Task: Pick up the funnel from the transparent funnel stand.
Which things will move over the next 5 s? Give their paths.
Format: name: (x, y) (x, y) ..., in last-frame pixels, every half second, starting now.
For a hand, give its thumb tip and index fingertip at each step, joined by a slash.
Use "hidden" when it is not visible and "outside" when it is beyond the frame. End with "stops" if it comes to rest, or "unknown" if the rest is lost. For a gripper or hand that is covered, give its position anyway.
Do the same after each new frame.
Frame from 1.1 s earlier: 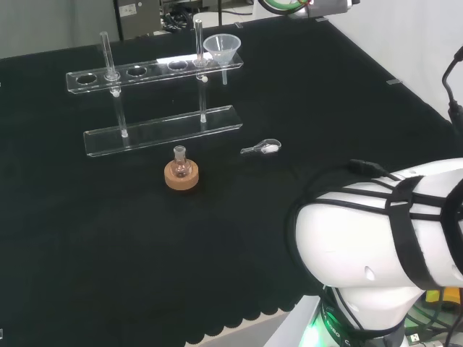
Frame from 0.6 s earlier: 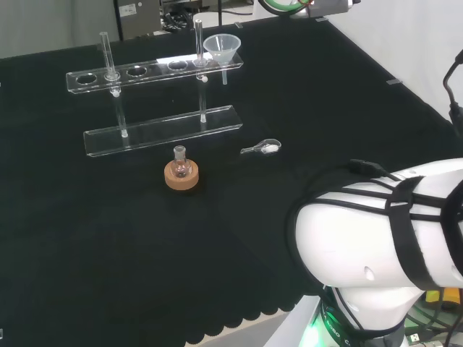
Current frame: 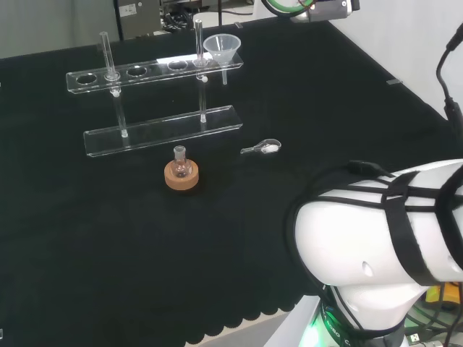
white robot hand: outside outside outside outside outside (211, 29)/(205, 0) (209, 40)/(201, 2) (210, 51)/(202, 6) (213, 56)/(203, 11) (217, 60)/(204, 16) (218, 64)/(203, 21)

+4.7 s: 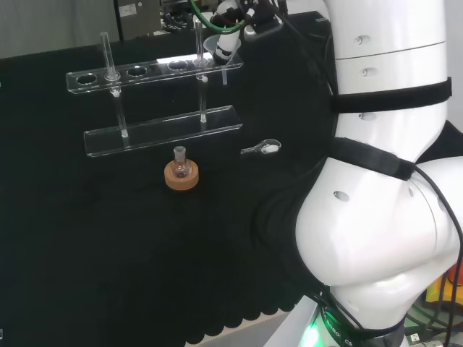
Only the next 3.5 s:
translucent plastic funnel: (223, 52) (223, 52) (223, 52) (223, 51) (224, 44) (224, 37) (226, 28) (228, 18)
white robot hand: (218, 61)/(205, 17) (218, 66)/(202, 23) (220, 67)/(205, 28) (222, 65)/(209, 30) (222, 56)/(211, 23) (223, 47)/(212, 15) (224, 38)/(215, 9) (226, 29)/(218, 2)

